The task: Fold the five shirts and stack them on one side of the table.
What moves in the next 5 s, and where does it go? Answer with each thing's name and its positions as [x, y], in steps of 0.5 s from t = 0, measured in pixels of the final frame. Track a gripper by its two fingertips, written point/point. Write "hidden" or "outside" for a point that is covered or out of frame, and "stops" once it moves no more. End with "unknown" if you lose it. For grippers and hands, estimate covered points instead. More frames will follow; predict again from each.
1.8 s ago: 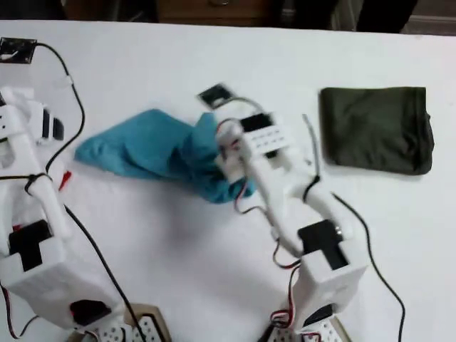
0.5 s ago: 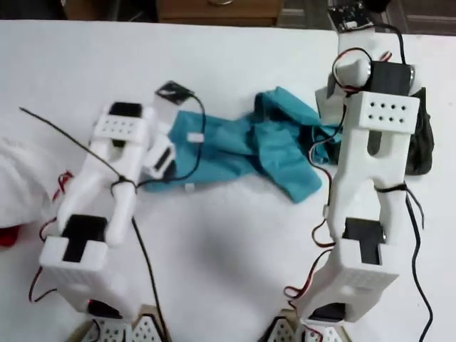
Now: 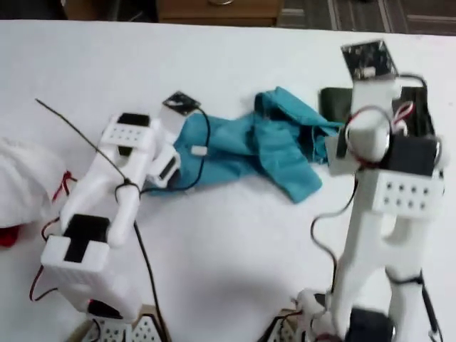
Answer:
teal T-shirt: [240, 147] [240, 146] [237, 143] [233, 146] [230, 149] [228, 151] [228, 155] [235, 175] [237, 176] stops
left gripper: [171, 184]/[159, 164] [165, 176]/[160, 170] [154, 152]/[150, 148] [143, 163]/[138, 158] [131, 173]/[127, 168] [125, 179]/[120, 175] [121, 179]/[116, 175] [134, 202]/[110, 181] [164, 239]/[148, 212] [174, 242]/[158, 219] [180, 240]/[166, 219]
right gripper: [330, 154]/[349, 150] [316, 195]/[336, 190] [307, 202]/[327, 194] [281, 199]/[296, 194] [256, 197]/[265, 193] [245, 191]/[252, 187] [273, 179]/[280, 175] [302, 177]/[310, 175] [294, 190]/[302, 187] [309, 190]/[316, 187] [309, 190]/[316, 187]

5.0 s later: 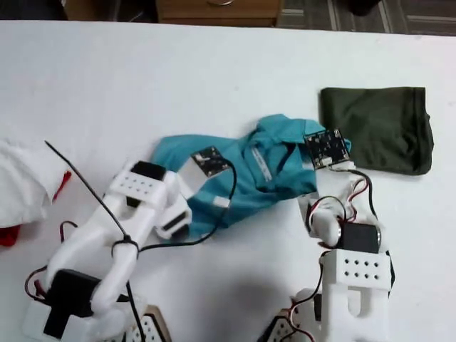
teal T-shirt: [239, 176] [239, 176] [244, 175] [236, 179] [228, 183] [221, 187] [218, 187] [216, 187] [195, 190] [195, 190] [203, 160]
left gripper: [180, 240]/[166, 219] [178, 243]/[166, 222] [160, 220]/[155, 215] [138, 215]/[133, 209] [117, 209]/[112, 204] [95, 204]/[91, 198] [94, 203]/[90, 197] [93, 202]/[89, 196] [69, 193]/[66, 187] stops
right gripper: [309, 190]/[316, 187] [309, 190]/[316, 187] [304, 206]/[312, 203] [274, 196]/[285, 191] [243, 187]/[257, 180] [212, 177]/[230, 168] [228, 158]/[245, 150] [244, 138]/[260, 131] [192, 157]/[209, 148] [201, 165]/[211, 159] [231, 110]/[239, 106]

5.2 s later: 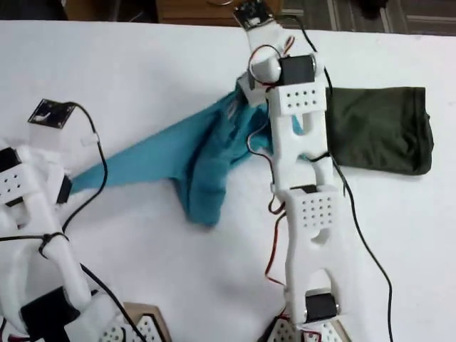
teal T-shirt: [207, 148] [203, 153] [199, 157] [199, 157] [199, 157] [199, 157] [200, 157] [200, 157] [200, 156] [200, 149] [202, 133]
left gripper: [69, 192]/[66, 186] [64, 194]/[61, 189] [61, 197]/[57, 191] [61, 197]/[57, 191] [61, 197]/[57, 191] [61, 197]/[57, 191] [61, 197]/[57, 191] [61, 197]/[57, 191] [61, 196]/[57, 191] [66, 175]/[62, 169] [61, 124]/[56, 118]
right gripper: [243, 88]/[250, 85] [259, 97]/[274, 94] [262, 117]/[283, 113] [218, 182]/[237, 172] [197, 212]/[216, 199] [203, 213]/[221, 199] [214, 212]/[230, 201] [216, 214]/[226, 206] [218, 202]/[224, 198] [242, 160]/[248, 156] [292, 112]/[303, 108]

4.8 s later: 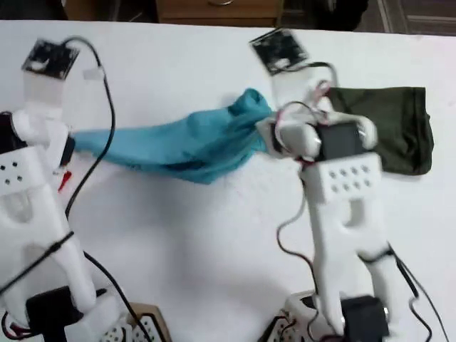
teal T-shirt: [200, 140] [206, 124] [229, 146] [256, 185] [259, 193] [239, 175] [225, 158] [218, 151] [221, 162] [223, 169] [223, 170]
left gripper: [73, 145]/[70, 138] [42, 92]/[36, 88] [31, 90]/[22, 85] [33, 122]/[22, 115] [34, 135]/[21, 128] [33, 118]/[20, 111] [84, 106]/[75, 102] [118, 106]/[111, 103] [122, 145]/[116, 142] [127, 180]/[120, 177] [129, 189]/[122, 186]
right gripper: [261, 128]/[268, 124] [338, 89]/[356, 83] [411, 99]/[424, 93] [454, 142]/[455, 136] [447, 136]/[452, 131] [426, 59]/[442, 56] [353, 60]/[364, 57] [304, 70]/[312, 68] [297, 117]/[304, 115] [293, 161]/[300, 159] [297, 170]/[305, 168]

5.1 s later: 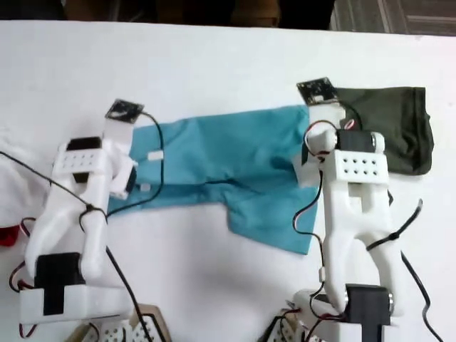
left gripper: [129, 190]/[123, 187] [132, 198]/[125, 195] [133, 199]/[121, 195] [125, 188]/[111, 184] [106, 160]/[90, 156] [104, 147]/[89, 145] [106, 139]/[94, 138] [108, 130]/[99, 131] [136, 178]/[127, 175] [122, 198]/[113, 195] [125, 213]/[118, 209]
right gripper: [299, 171]/[306, 169] [297, 193]/[304, 191] [298, 198]/[307, 196] [299, 190]/[313, 187] [303, 162]/[324, 158] [296, 151]/[316, 146] [287, 143]/[303, 140] [277, 136]/[290, 133] [279, 131]/[291, 128] [279, 136]/[291, 133] [262, 186]/[275, 181]

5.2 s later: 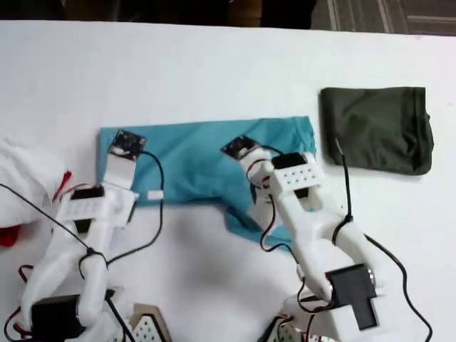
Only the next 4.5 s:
teal T-shirt: [219, 174] [219, 174] [219, 174] [219, 177] [219, 178] [219, 178] [219, 179] [215, 174] [209, 164] [207, 160]
right gripper: [254, 210]/[266, 204] [250, 211]/[264, 203] [247, 212]/[261, 202] [250, 218]/[266, 209] [245, 233]/[261, 223] [240, 242]/[255, 231] [239, 232]/[248, 226] [243, 197]/[249, 193] [251, 150]/[257, 147] [254, 128]/[264, 124]

